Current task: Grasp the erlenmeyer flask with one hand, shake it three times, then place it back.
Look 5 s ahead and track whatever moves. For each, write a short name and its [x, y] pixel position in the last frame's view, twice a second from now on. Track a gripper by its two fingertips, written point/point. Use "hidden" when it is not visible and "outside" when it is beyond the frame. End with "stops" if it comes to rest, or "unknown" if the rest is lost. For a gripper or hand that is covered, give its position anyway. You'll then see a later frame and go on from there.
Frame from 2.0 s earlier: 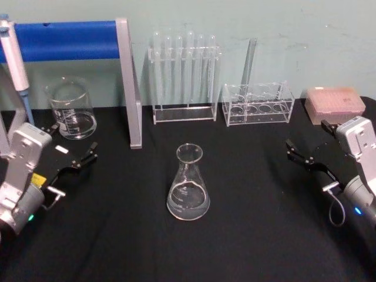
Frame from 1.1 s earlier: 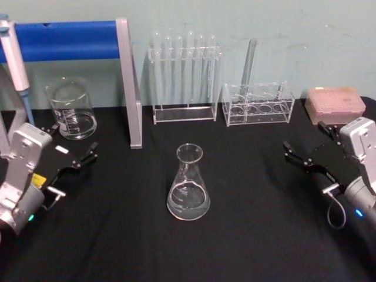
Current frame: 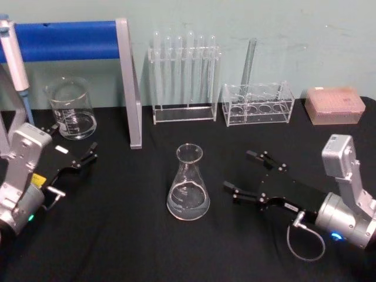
glass erlenmeyer flask: [189, 186] [189, 186] [189, 186] [189, 186] [189, 186] [189, 186] [189, 186] [189, 185] [189, 185] [191, 170] [204, 145]
robot's right gripper: [228, 185]/[250, 156] [201, 192]/[221, 162] [189, 184]/[208, 156] [179, 177]/[198, 150] [179, 175]/[198, 147] [178, 175]/[198, 148] [178, 175]/[198, 148] [181, 169]/[193, 152] [183, 167]/[192, 154] [188, 152]/[198, 141] [201, 120]/[215, 111]

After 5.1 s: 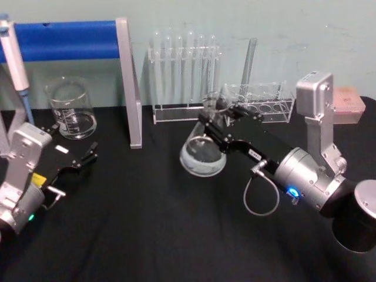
glass erlenmeyer flask: [207, 139] [227, 131] [207, 142] [172, 163] [198, 150] [260, 129] [261, 133] [219, 145] [186, 158] [217, 141] [207, 146]
robot's right gripper: [206, 115]/[220, 106] [233, 104]/[250, 97] [208, 114]/[223, 105] [154, 151]/[166, 137] [186, 125]/[200, 115] [265, 104]/[282, 98] [283, 106]/[301, 100] [208, 124]/[223, 114] [171, 141]/[185, 128] [235, 111]/[251, 103] [299, 106]/[317, 101]

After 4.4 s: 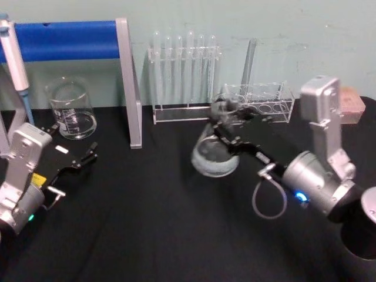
glass erlenmeyer flask: [219, 140] [209, 145] [199, 150] [189, 155] [182, 147] [255, 125] [293, 123] [239, 132] [198, 143] [196, 147] [199, 155]
robot's right gripper: [214, 117]/[229, 108] [293, 106]/[311, 101] [266, 112]/[283, 105] [186, 132]/[200, 120] [176, 125]/[190, 114] [257, 100]/[273, 94] [295, 98]/[313, 94] [233, 108]/[248, 100] [189, 123]/[203, 112] [194, 122]/[207, 112] [195, 130]/[208, 119]

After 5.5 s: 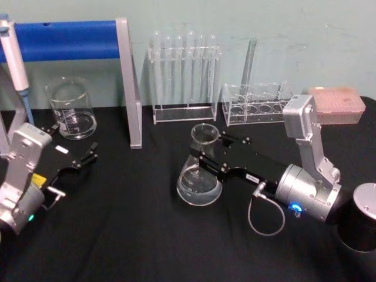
glass erlenmeyer flask: [201, 169] [199, 178] [197, 183] [196, 184] [195, 186] [194, 188] stops
robot's right gripper: [196, 148]/[208, 136] [194, 158]/[204, 146] [191, 163]/[200, 151] [189, 167]/[198, 154] [188, 169]/[197, 156] [187, 169]/[196, 157] [187, 171]/[196, 158] [187, 171]/[196, 158] [187, 171]/[196, 158] [183, 178]/[200, 153] [182, 179]/[202, 151]

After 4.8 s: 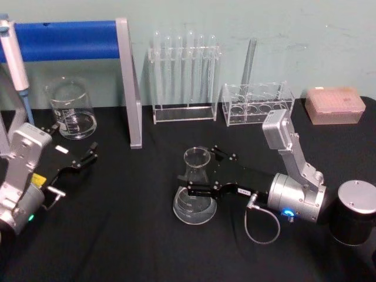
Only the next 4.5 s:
robot's right gripper: [182, 179]/[202, 151] [182, 179]/[202, 151] [184, 184]/[203, 155] [209, 193]/[230, 165] [248, 154]/[277, 134] [254, 128]/[287, 118] [250, 138]/[282, 129] stops

